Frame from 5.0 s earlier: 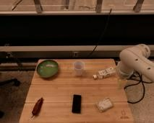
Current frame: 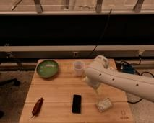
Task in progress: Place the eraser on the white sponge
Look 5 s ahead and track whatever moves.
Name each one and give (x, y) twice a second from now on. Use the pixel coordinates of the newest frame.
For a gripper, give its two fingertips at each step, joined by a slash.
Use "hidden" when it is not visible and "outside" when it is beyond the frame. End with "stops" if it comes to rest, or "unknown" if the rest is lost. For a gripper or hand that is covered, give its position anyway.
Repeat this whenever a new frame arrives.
robot's right gripper: (98, 94)/(83, 83) (96, 95)/(81, 85) (94, 96)/(78, 88) (92, 96)/(75, 90) (90, 97)/(73, 92) (88, 98)/(72, 93) (86, 98)/(70, 95) (85, 98)/(69, 95) stops

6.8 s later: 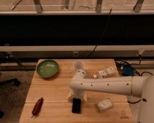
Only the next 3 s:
black eraser: (77, 104) (79, 103) (82, 103) (85, 102) (88, 101) (90, 101) (93, 100)
robot's right gripper: (84, 102)/(68, 100) (80, 103)/(72, 102) (77, 102)/(76, 102) (79, 98)/(78, 97) (83, 95)/(82, 95) (88, 95)/(87, 95) (93, 97)/(92, 96)

